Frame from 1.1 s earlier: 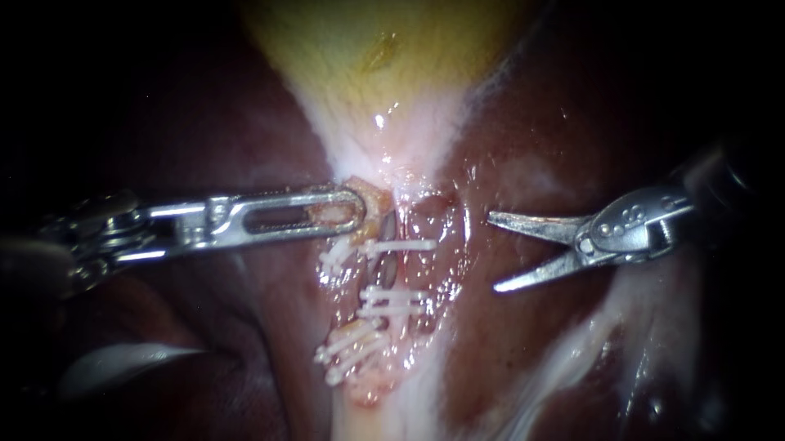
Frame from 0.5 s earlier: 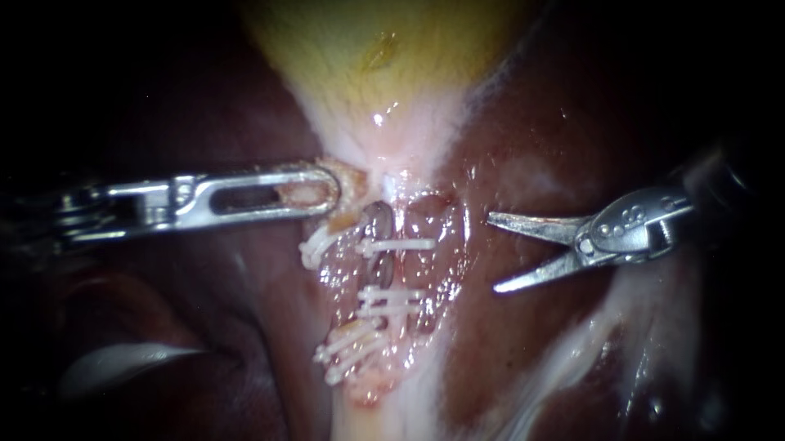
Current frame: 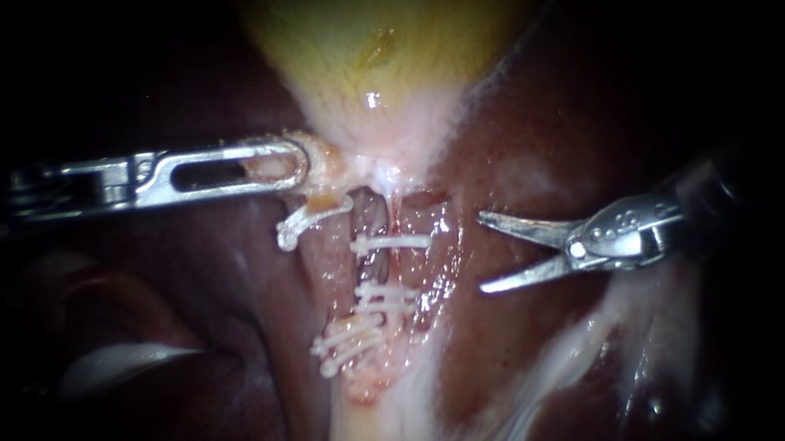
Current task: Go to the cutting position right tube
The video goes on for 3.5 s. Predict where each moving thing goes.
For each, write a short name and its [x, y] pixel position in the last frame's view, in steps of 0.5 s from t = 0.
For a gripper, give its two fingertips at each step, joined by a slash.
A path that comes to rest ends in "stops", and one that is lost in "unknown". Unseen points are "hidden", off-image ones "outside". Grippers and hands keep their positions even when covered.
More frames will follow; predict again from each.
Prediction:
thin red tube with white clips: [394, 257] [396, 260] [395, 260] [393, 260] [395, 260] [386, 258] [376, 256] [367, 254]
right gripper: [478, 217]/[481, 288] [456, 232]/[445, 294] [432, 246]/[417, 295] [406, 252]/[382, 290] [384, 254]/[361, 288] [361, 253]/[348, 290] [337, 252]/[335, 292] [314, 251]/[323, 294]

